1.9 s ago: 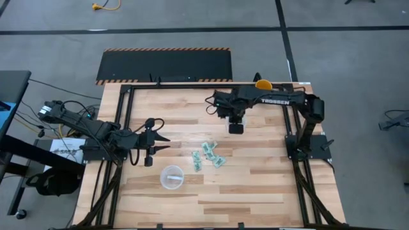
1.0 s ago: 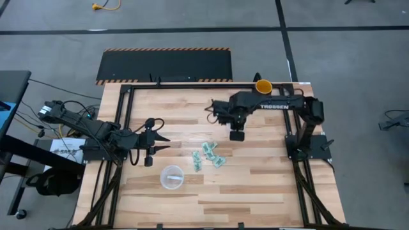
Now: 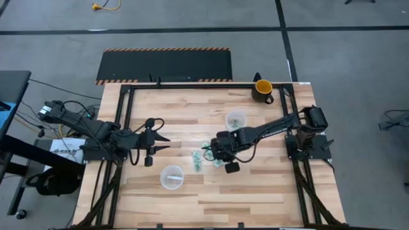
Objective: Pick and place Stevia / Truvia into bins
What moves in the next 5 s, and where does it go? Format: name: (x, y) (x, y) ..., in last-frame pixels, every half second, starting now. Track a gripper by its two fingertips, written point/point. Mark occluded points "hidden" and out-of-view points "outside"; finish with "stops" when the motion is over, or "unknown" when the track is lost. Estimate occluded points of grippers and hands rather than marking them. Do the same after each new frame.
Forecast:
robot's right gripper: (221, 158)/(221, 156) (221, 159)/(221, 157) (221, 162)/(220, 156) (222, 163)/(220, 158) (222, 165)/(220, 160) (221, 164)/(221, 161) (221, 162)/(220, 161) (227, 151)/(227, 150) (235, 125)/(235, 125) (240, 116)/(240, 115) (239, 117)/(240, 113)

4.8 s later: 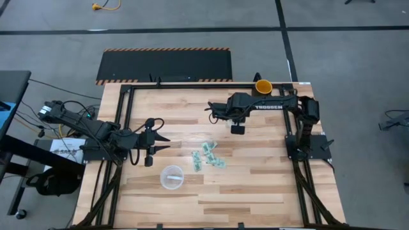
robot's right gripper: (240, 116)/(240, 114) (239, 117)/(240, 112) (222, 128)/(222, 123) (220, 153)/(218, 148) (216, 160)/(215, 156) (216, 166)/(214, 162) (215, 165)/(213, 160) (219, 167)/(217, 162) (217, 165)/(215, 160) stops

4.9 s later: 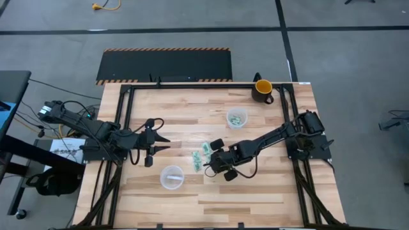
robot's right gripper: (216, 164)/(214, 159) (215, 163)/(213, 159) (214, 164)/(212, 159) (214, 164)/(212, 160) (214, 163)/(213, 161) (214, 161)/(214, 161) (218, 152)/(218, 152) (227, 132)/(227, 132) (238, 119)/(238, 119) (238, 119)/(238, 117) (235, 120)/(235, 116)

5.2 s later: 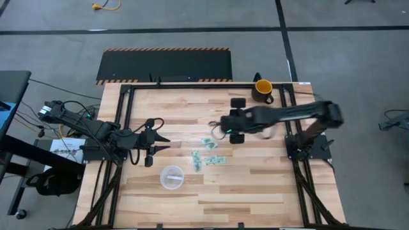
robot's left gripper: (171, 141)/(171, 146) (176, 144)/(176, 149) (185, 142)/(185, 147) (193, 129)/(191, 137) (194, 139)/(191, 145) (198, 133)/(194, 140) (193, 127)/(189, 134) (193, 131)/(188, 136) (198, 143)/(192, 148) (205, 150)/(200, 155) (206, 150)/(201, 155)
robot's right gripper: (230, 120)/(230, 116) (228, 129)/(229, 125) (227, 136)/(227, 131) (228, 134)/(228, 129) (228, 135)/(229, 130) (229, 135)/(229, 130) (229, 135)/(229, 130) (229, 135)/(230, 131) (230, 136)/(230, 131) (230, 136)/(230, 131) (234, 147)/(233, 142)

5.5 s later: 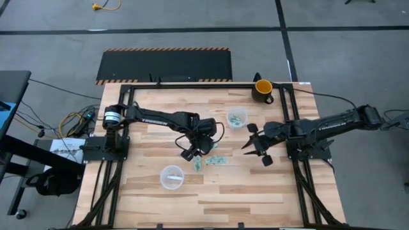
robot's left gripper: (207, 151)/(202, 157) (203, 154)/(198, 159) (198, 158)/(194, 163) (198, 158)/(194, 163) (198, 159)/(194, 164) (199, 159)/(194, 163) (197, 160)/(196, 161) (199, 154)/(199, 154) (193, 153)/(193, 153) (183, 172)/(183, 172) (177, 179)/(177, 179)

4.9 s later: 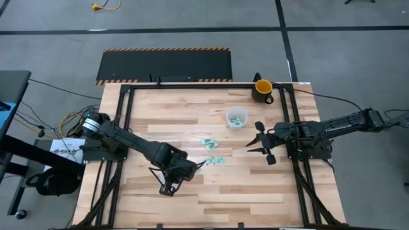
robot's left gripper: (178, 180)/(178, 180) (175, 176)/(175, 176) (176, 173)/(176, 174) (179, 169)/(176, 174) (185, 154)/(183, 161) (196, 153)/(193, 158) (205, 156)/(203, 162) (204, 161)/(204, 167) (201, 162)/(202, 170) (199, 165)/(200, 172) (197, 165)/(198, 173)

